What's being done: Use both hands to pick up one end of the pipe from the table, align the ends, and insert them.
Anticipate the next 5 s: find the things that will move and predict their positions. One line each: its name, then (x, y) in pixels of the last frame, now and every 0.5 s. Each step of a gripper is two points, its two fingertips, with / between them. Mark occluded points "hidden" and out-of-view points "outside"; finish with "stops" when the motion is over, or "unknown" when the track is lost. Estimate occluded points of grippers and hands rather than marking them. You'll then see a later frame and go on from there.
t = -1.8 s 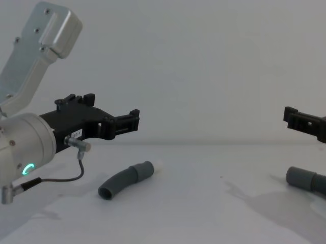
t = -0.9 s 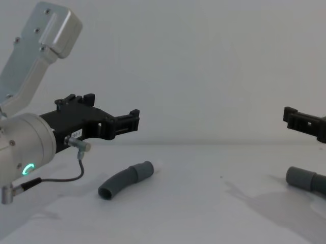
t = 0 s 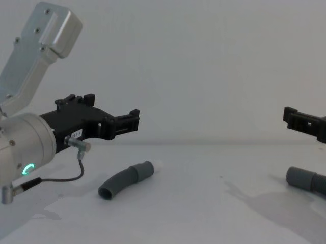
left gripper: (135, 120)/(90, 101) (136, 123)/(91, 103) (124, 136)/(80, 114) (115, 140)/(73, 118) (113, 143)/(72, 121) (120, 154)/(82, 129) (128, 168)/(93, 143) (139, 174)/(105, 151) (148, 181)/(115, 161) (151, 185)/(120, 168) (150, 182)/(125, 169)

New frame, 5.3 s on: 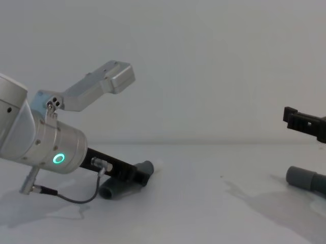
right gripper: (287, 116)/(325, 108) (287, 116)/(325, 108) (288, 120)/(325, 112) (295, 139)/(325, 129) (302, 157)/(325, 145) (304, 170)/(325, 157) (303, 178)/(325, 164) (302, 186)/(325, 171) (303, 188)/(325, 174) (308, 187)/(324, 177) (313, 187)/(323, 180)

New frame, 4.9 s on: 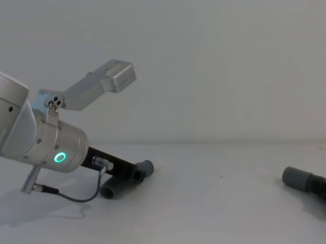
gray hose with white connector: (130, 176) (130, 172) (134, 151) (141, 124) (149, 117) (152, 115) (153, 115) (155, 117) (156, 121) (156, 128) (155, 129)
gray hose with wide socket: (316, 185) (313, 180) (305, 153) (297, 124) (294, 113) (295, 111) (296, 117) (295, 127) (291, 133) (286, 144) (281, 155)
left gripper: (142, 176)/(133, 171) (143, 173)/(134, 167) (147, 152)/(138, 146) (155, 127)/(145, 118) (161, 121)/(152, 110) (163, 120)/(156, 109) (163, 121)/(159, 108) (165, 123)/(162, 109) (166, 127)/(164, 112) (166, 134)/(164, 119) (164, 136)/(163, 120)
right gripper: (313, 187)/(323, 180) (310, 181)/(321, 175) (300, 154)/(314, 149) (292, 125)/(306, 120) (289, 114)/(303, 108) (293, 112)/(306, 105) (301, 120)/(312, 110) (303, 132)/(311, 118) (297, 138)/(306, 124) (287, 147)/(297, 135) (277, 157)/(287, 144)

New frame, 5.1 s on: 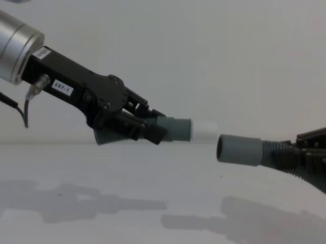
gray hose with white connector: (154, 130) (152, 136) (151, 139) (153, 139) (153, 141) (155, 142) (157, 143) (159, 145) (160, 145) (161, 142) (163, 138)
gray hose with wide socket: (280, 157) (280, 156) (282, 157) (285, 160) (286, 155) (286, 152) (284, 152) (280, 154) (277, 153) (275, 151) (273, 148)
left gripper: (164, 136)/(162, 120) (161, 143)/(160, 126) (160, 146)/(160, 130) (161, 147)/(161, 130) (162, 148)/(162, 132) (163, 150)/(163, 133) (166, 151)/(166, 135) (167, 152)/(168, 136) (167, 152)/(168, 136) (169, 148)/(170, 132) (171, 145)/(172, 129)
right gripper: (275, 159)/(285, 146) (274, 159)/(284, 146) (278, 160)/(287, 148) (282, 163)/(291, 151) (283, 158)/(293, 147) (282, 155)/(292, 144) (280, 155)/(289, 144) (275, 155)/(285, 144) (271, 153)/(281, 142) (269, 150)/(279, 139) (267, 147)/(277, 136)

